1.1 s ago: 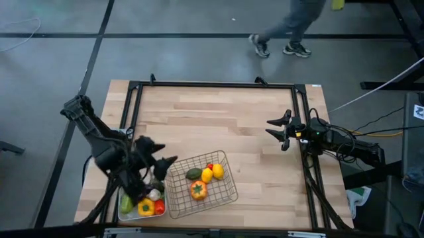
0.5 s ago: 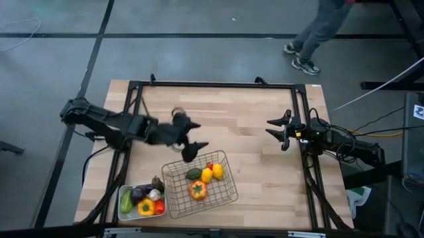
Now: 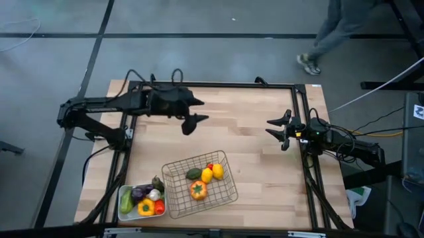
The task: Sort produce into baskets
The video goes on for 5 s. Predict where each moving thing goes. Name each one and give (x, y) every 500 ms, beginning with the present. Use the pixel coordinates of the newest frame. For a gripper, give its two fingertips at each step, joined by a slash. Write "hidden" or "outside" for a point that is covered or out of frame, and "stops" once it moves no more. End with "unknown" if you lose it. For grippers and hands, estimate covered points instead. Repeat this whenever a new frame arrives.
robot's left gripper: (205, 104)/(209, 117) (193, 97)/(195, 104) (185, 101)/(185, 101) (170, 106)/(170, 106) (159, 112)/(159, 112) (164, 116)/(164, 116) (168, 123)/(168, 123) (170, 126)/(170, 126) (171, 127)/(171, 127) (167, 126)/(167, 126) (168, 131)/(168, 131)

